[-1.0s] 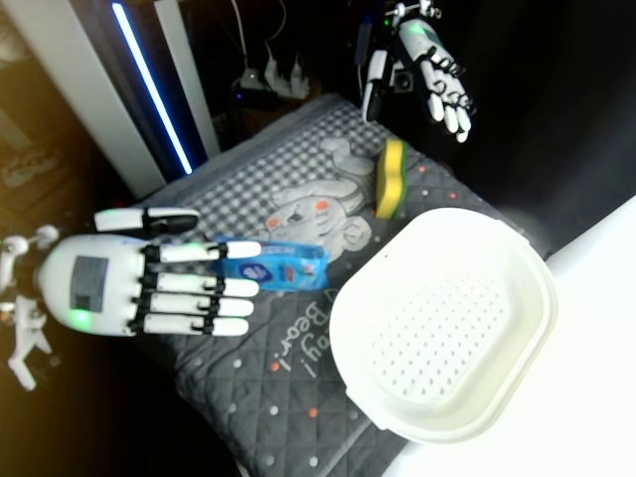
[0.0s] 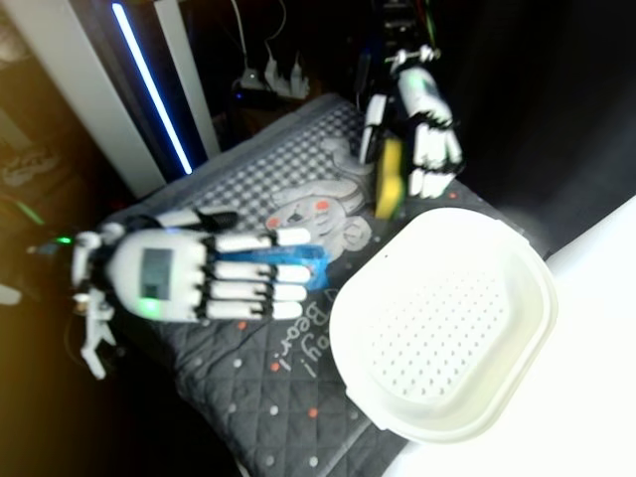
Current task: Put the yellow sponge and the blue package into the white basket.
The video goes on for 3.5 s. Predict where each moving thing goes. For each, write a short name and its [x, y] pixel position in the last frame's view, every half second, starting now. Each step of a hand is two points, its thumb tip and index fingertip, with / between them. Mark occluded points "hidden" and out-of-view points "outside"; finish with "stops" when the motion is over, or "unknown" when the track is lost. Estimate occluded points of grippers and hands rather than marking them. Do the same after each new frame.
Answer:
yellow and green sponge: [391, 179] [388, 182] [377, 167] [385, 123] [426, 196] [446, 222] [458, 234] [487, 289]
blue wipes package: [271, 265] [272, 264] [257, 261] [281, 274] [350, 302] [389, 313] [392, 319] [402, 339]
left robot hand: [237, 218]/[309, 236] [245, 237]/[319, 257] [238, 244]/[309, 246] [258, 252]/[336, 255] [344, 280]/[399, 283] [406, 267]/[465, 264] [353, 210]/[431, 198] [248, 192]/[316, 178]
right robot hand: [364, 167]/[414, 194] [368, 183]/[403, 214] [375, 154]/[396, 182] [388, 105]/[396, 148] [426, 172]/[442, 219] [427, 204]/[493, 252] [388, 157]/[503, 170] [378, 103]/[463, 73]

